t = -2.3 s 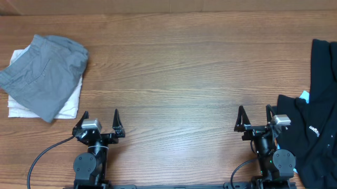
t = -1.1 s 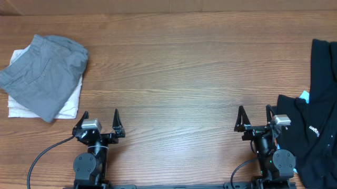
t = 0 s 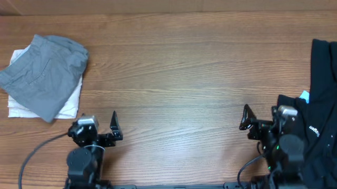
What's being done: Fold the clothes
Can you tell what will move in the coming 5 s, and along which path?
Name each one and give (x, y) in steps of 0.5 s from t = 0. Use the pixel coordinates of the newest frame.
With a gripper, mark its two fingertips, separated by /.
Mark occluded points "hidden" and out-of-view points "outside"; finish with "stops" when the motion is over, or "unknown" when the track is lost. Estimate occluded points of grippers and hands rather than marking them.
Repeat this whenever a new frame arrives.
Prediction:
black polo shirt with white logo: (319, 115) (319, 115) (319, 115) (319, 115) (319, 114) (300, 106) (293, 103) (288, 97) (286, 94) stops
light blue shirt: (319, 131) (319, 131) (319, 131) (319, 131) (319, 130) (300, 116) (291, 112) (287, 110) stops
plain black garment: (324, 138) (324, 138) (324, 138) (324, 138) (324, 137) (307, 128) (299, 123) stops
robot's left gripper: (85, 115)/(114, 112) (87, 111)/(116, 108) (94, 112)/(121, 108) (102, 111)/(119, 108) (103, 111)/(118, 108) (102, 108)/(119, 106) stops
robot's right gripper: (246, 106)/(272, 110) (245, 93)/(272, 101) (268, 105)/(288, 123) (265, 111)/(280, 123) (277, 117)/(277, 117) (271, 79)/(271, 79) (266, 79)/(266, 79) (263, 79)/(269, 81) (230, 101)/(242, 103) (228, 110)/(236, 112) (229, 110)/(237, 111)

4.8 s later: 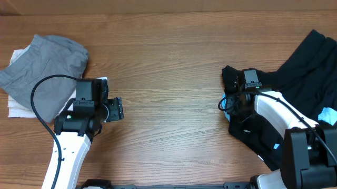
black polo shirt with white logo: (286, 94) (286, 94) (286, 94) (289, 79) (215, 83) (215, 86) stops
light blue shirt: (285, 109) (285, 109) (285, 109) (285, 108) (289, 105) (289, 105) (289, 105) (289, 105) (292, 108) (311, 120) (309, 121)
plain black garment: (298, 122) (298, 122) (298, 122) (298, 122) (298, 122) (298, 122) (298, 122) (298, 122) (300, 119) (307, 108) (306, 108)
robot's left gripper: (101, 109)/(120, 106) (101, 109)/(120, 106) (101, 109)/(120, 106) (101, 109)/(120, 106) (101, 109)/(120, 106) (105, 109)/(127, 106) (118, 115)/(136, 110) (130, 109)/(149, 105) stops
robot's right gripper: (230, 111)/(236, 112) (229, 106)/(236, 108) (233, 107)/(234, 107) (229, 64)/(229, 64) (152, 93)/(153, 92) (181, 90)/(207, 86) (255, 89)/(269, 98) (252, 101)/(255, 104) (265, 118)/(270, 123) (309, 145)/(310, 155) (308, 136)/(308, 148)

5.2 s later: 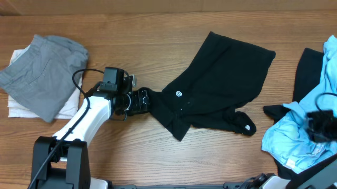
black polo shirt with white logo: (215, 87) (215, 87) (215, 87) (213, 85) (193, 70) (187, 66) (181, 71) (175, 77) (173, 78) (174, 81) (180, 85)
robot's left gripper: (133, 106)/(151, 102) (136, 100)/(152, 97) (129, 96)/(144, 93) (138, 83)/(139, 83) (106, 28)/(133, 25) (130, 96)/(152, 91) (161, 103)/(162, 102) (123, 113)/(123, 113) (122, 112)/(123, 111) (121, 112)/(123, 112) (113, 117)/(131, 111)
robot's right gripper: (306, 117)/(307, 130) (275, 103)/(284, 114) (276, 102)/(286, 115) (276, 103)/(286, 115) (275, 105)/(285, 118) (275, 106)/(285, 118) (274, 106)/(285, 119) (254, 101)/(266, 110) (229, 108)/(240, 113) (238, 113)/(239, 113) (270, 104)/(270, 104)

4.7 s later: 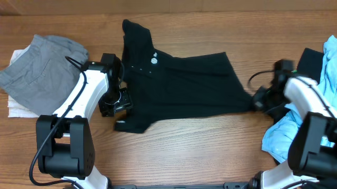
black polo shirt with white logo: (176, 84) (183, 85) (184, 85) (184, 87) (184, 90) (184, 93) (184, 93) (184, 93) (177, 81) (172, 71) (177, 71)
robot's left gripper: (114, 116)/(130, 110) (114, 116)/(132, 110) (130, 126)/(144, 120) (140, 135)/(140, 135) (115, 140)/(126, 134) (132, 127)/(144, 120) (136, 126)/(148, 122) (138, 126)/(143, 124) (131, 119)/(131, 119) (101, 59)/(101, 59) (70, 32)/(70, 32)
robot's right gripper: (258, 109)/(259, 109) (271, 105)/(271, 105) (272, 105)/(272, 105) (272, 105)/(272, 105) (272, 105)/(272, 105) (272, 105)/(272, 105) (272, 105)/(272, 105) (272, 105)/(272, 105) (269, 106)/(269, 106) (293, 68)/(293, 68) (317, 45)/(317, 45)

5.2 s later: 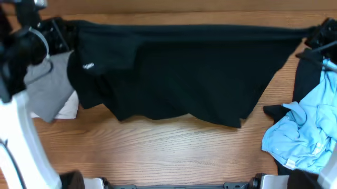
black polo shirt with white logo: (179, 71) (178, 25) (178, 33) (179, 72) (181, 86) (181, 80) (180, 77) stops
robot's left gripper: (75, 26)/(75, 26) outside (98, 37)/(99, 37) (130, 120)/(130, 120) (128, 141)/(128, 141) (121, 112)/(121, 112) (120, 88)/(121, 88) (122, 86)/(124, 85) (133, 103)/(137, 101) stops
robot's right gripper: (314, 33)/(314, 33) outside (291, 38)/(291, 38) (267, 107)/(267, 107) (270, 128)/(270, 128) (270, 109)/(270, 110) (267, 89)/(268, 89) (259, 87)/(260, 87) stops

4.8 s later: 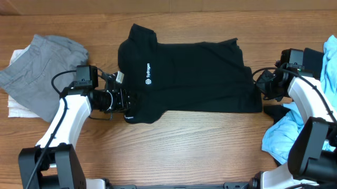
robot's left gripper: (133, 103)/(138, 101) (135, 107)/(141, 107) (133, 103)/(134, 103) (126, 79)/(126, 79) (122, 77)/(123, 76) (122, 73)/(123, 72) (123, 82)/(125, 81) (118, 96)/(119, 96) (114, 108)/(119, 106) (109, 114)/(114, 111) (105, 118)/(111, 115)
robot's right gripper: (259, 88)/(260, 89) (258, 88)/(260, 90) (258, 89)/(260, 90) (259, 84)/(261, 85) (260, 81)/(262, 82) (260, 79)/(262, 81) (255, 87)/(262, 91) (256, 93)/(263, 98) (254, 98)/(256, 99) (260, 108)/(260, 108) (264, 111)/(264, 111)

